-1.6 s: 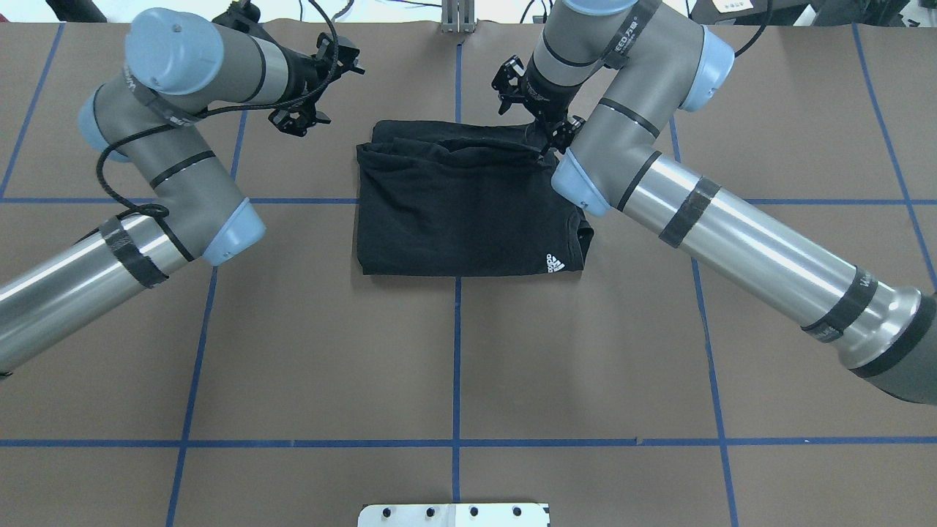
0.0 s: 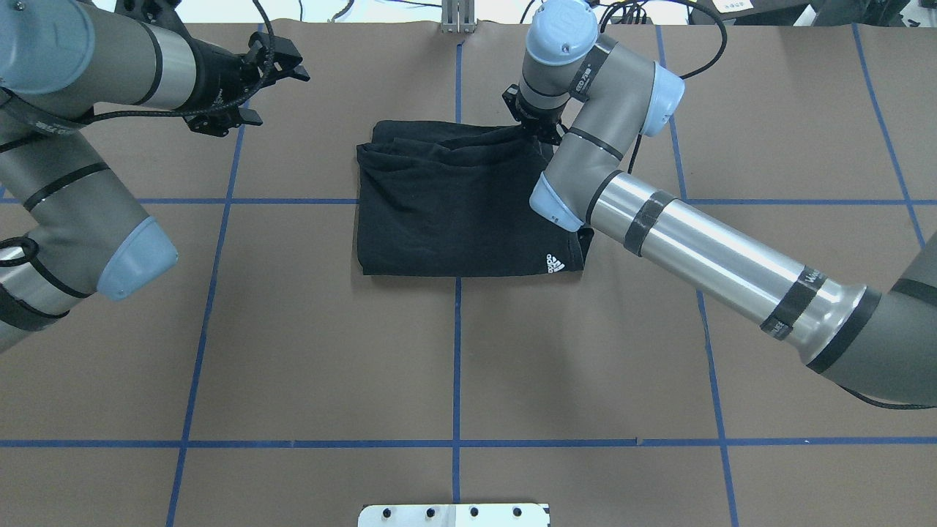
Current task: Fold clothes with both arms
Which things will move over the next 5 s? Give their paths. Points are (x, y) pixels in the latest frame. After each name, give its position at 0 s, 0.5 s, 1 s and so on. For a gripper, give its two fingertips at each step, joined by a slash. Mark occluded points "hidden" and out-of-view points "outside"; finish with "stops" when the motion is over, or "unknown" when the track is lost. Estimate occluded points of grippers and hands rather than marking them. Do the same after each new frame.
robot's left gripper: (260, 117)/(304, 77) (253, 118)/(297, 80) (208, 136)/(258, 113) (102, 150)/(158, 147) outside/(7, 178) outside outside stops
robot's right gripper: (532, 135)/(532, 135) (570, 96)/(570, 96) (674, 111)/(674, 111) (801, 150)/(806, 151) (908, 199)/outside outside outside outside outside stops

